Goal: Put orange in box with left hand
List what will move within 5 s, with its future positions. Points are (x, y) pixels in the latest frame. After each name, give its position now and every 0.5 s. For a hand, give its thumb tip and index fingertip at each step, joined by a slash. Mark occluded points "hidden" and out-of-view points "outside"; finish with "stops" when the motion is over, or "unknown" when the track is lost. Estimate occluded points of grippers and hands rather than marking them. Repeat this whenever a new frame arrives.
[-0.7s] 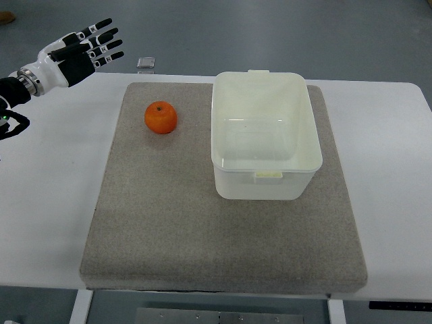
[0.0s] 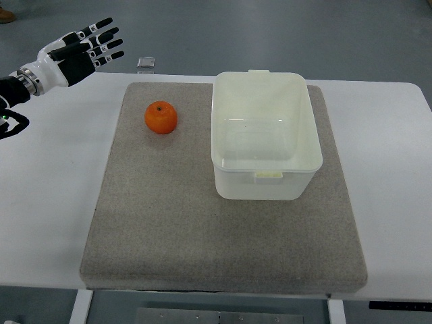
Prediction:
orange: (161, 117) (161, 117) (161, 117) (161, 117) (162, 117) (162, 114) (161, 110) (174, 96) (195, 74) (224, 76) (252, 109)
left robot hand: (113, 36)/(111, 20) (127, 67)/(128, 37) (140, 92)/(144, 53) (149, 109)/(159, 68) (159, 125)/(175, 83) (161, 128)/(177, 91) (161, 126)/(176, 98) (173, 115)/(191, 87) (192, 96)/(217, 65) (217, 100)/(249, 70) (242, 131)/(276, 107)

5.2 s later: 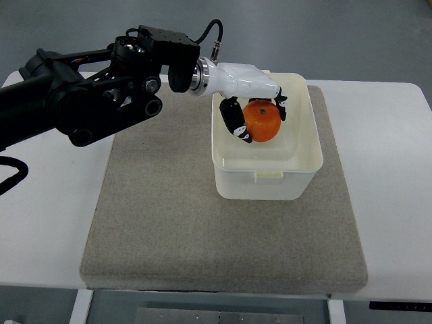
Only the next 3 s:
orange: (261, 121) (264, 135) (277, 149) (285, 157) stops
left robot hand: (250, 142)/(283, 119) (253, 147)/(297, 113) (260, 114)/(293, 59) (233, 84)/(251, 24) (161, 59)/(158, 16) (116, 40)/(110, 12) (109, 37)/(104, 12)

